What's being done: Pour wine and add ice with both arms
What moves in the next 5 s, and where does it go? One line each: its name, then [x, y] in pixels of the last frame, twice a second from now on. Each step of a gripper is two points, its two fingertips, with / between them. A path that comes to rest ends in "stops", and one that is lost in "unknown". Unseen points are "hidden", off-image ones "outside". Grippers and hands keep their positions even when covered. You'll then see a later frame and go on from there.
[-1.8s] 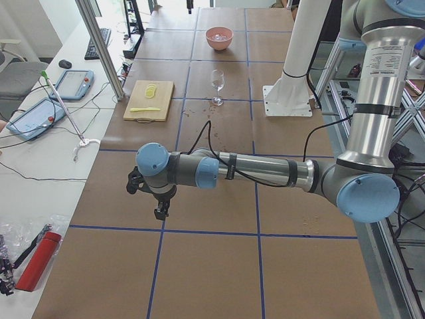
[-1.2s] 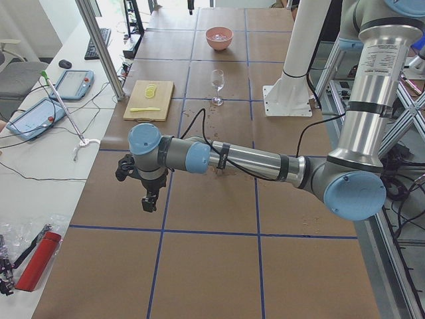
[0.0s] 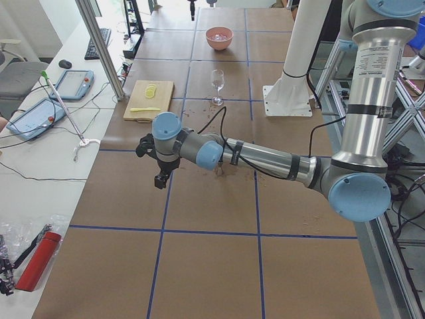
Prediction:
robot's left gripper: [164, 186]/[176, 168] [193, 193]/[204, 176] [220, 189]/[231, 172] [225, 187]/[234, 170] [230, 180]/[235, 163] [223, 175]/[227, 159] [222, 173]/[226, 157] [220, 172]/[224, 156] [218, 173]/[221, 157] [217, 174]/[220, 159] [216, 173]/[218, 164]

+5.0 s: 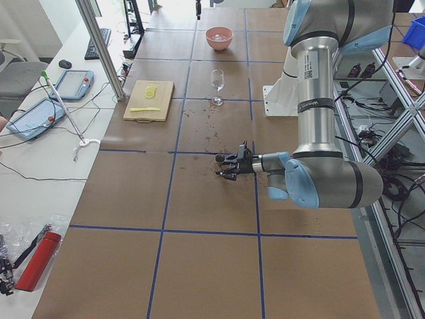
steel jigger: [220, 164] [220, 165] [219, 160] [218, 148] [217, 134] [219, 109] [220, 85] [220, 77] [220, 78] [216, 77] [212, 76]
robot's left gripper: [216, 173]/[218, 164] [216, 171]/[217, 165] [215, 170]/[216, 164] [215, 165]/[215, 162] [214, 135]/[215, 132] [215, 96]/[217, 94] [216, 81]/[218, 79] [218, 81]/[220, 80] [216, 81]/[219, 81] [212, 80]/[215, 80] [207, 80]/[210, 81]

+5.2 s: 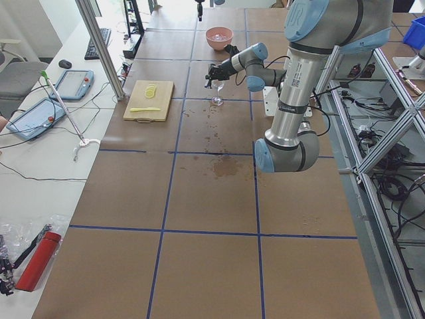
steel jigger: [211, 76] [210, 75] [208, 74] [207, 71] [207, 70] [208, 71] [208, 78] [208, 106] [209, 131] [211, 149] [214, 156]
robot's left gripper: [206, 79]/[209, 80] [205, 79]/[208, 81] [204, 76]/[207, 79] [203, 75]/[206, 78] [204, 71]/[207, 74] [204, 68]/[206, 71] [203, 78]/[206, 79] [205, 99]/[207, 98] [205, 140]/[207, 138] [208, 158]/[210, 155] [213, 160]/[214, 156]

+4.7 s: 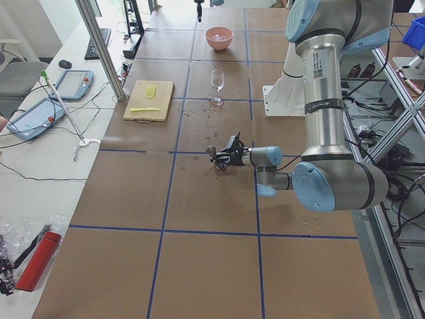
steel jigger: [212, 156] [215, 155] [217, 155] [221, 157] stops
robot's left gripper: [210, 160]/[212, 157] [213, 159]/[215, 156] [215, 159]/[217, 155] [215, 158]/[218, 153] [215, 159]/[219, 151] [217, 167]/[225, 154] [228, 174]/[237, 161] [229, 185]/[238, 171] [223, 188]/[233, 172] [219, 194]/[227, 176] [217, 197]/[223, 178]
robot's right gripper: [200, 23]/[200, 20] [200, 23]/[200, 20] [200, 23]/[200, 20] [200, 23]/[200, 20] [200, 23]/[200, 20] [200, 23]/[200, 20] [200, 23]/[200, 20] [200, 23]/[200, 20] [203, 26]/[203, 23] [203, 28]/[204, 25] [212, 35]/[213, 30]

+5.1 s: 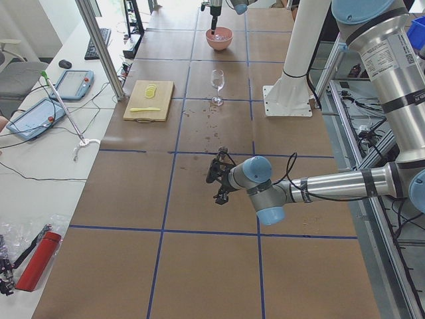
clear ice cube: [217, 37] [217, 37] [217, 37] [217, 37] [217, 45] [216, 54] [216, 62] [216, 65] [216, 68] [217, 71] [217, 77]
robot's right gripper: [213, 36]/[215, 31] [217, 39]/[218, 34] [217, 41]/[218, 37] [218, 39]/[218, 37] [211, 33]/[212, 32] [214, 51]/[216, 50] [215, 64]/[217, 64] [217, 69]/[219, 69] [217, 71]/[219, 70] [214, 72]/[219, 70] [204, 49]/[212, 48]

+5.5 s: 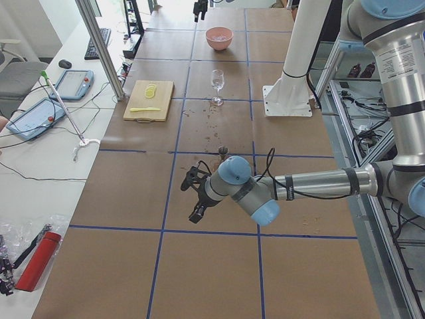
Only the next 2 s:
robot's left gripper: [191, 218]/[201, 198] [164, 217]/[175, 197] [174, 212]/[182, 189] [186, 215]/[197, 192] [192, 224]/[204, 202]
robot's right gripper: [197, 24]/[203, 22] [203, 8]/[205, 3] outside outside [212, 1]/outside

